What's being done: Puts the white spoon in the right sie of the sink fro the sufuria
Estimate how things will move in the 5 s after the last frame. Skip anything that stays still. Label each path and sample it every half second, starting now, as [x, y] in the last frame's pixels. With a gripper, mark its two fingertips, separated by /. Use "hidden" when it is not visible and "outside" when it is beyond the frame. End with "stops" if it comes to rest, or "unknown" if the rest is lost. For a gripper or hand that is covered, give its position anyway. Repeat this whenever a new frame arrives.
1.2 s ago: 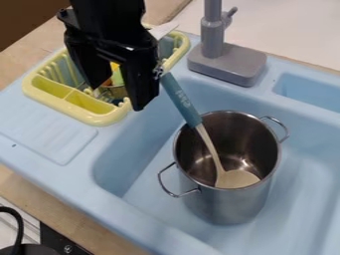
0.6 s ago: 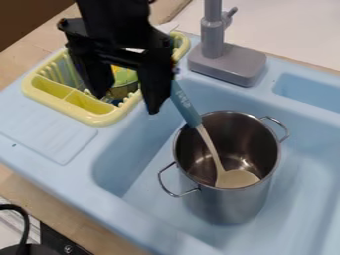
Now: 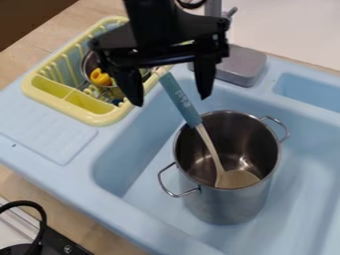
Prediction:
white ladle with blue handle: [212, 147] [212, 147] [212, 147] [211, 148] [207, 152] [211, 148] [220, 131] [220, 102] [166, 70] [120, 86] [73, 103]
large steel pot: [225, 166] [225, 166] [225, 166] [225, 166] [224, 168] [224, 172] stops
black robot gripper: [138, 105]/[205, 98] [151, 109]/[211, 94] [153, 112]/[205, 95] [156, 115]/[194, 98] [166, 113]/[187, 104] [166, 105]/[188, 94] [169, 81]/[192, 71] [163, 49]/[187, 37] [104, 27]/[127, 12] [61, 47]/[79, 34] [17, 67]/[30, 56]

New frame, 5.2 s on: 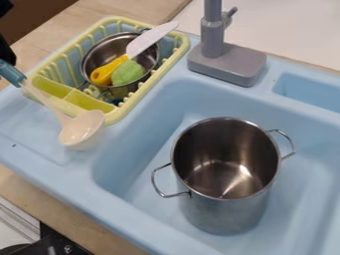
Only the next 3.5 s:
white ladle with blue handle: [54, 109] [40, 126] [42, 132] [62, 124] [61, 121] stops
black robot gripper: [0, 76]/[11, 65] [5, 89]/[23, 82] [14, 100]/[36, 92] [28, 99]/[48, 90] [25, 97]/[46, 88] [8, 98]/[52, 80] [4, 95]/[54, 75] [3, 82]/[56, 63]

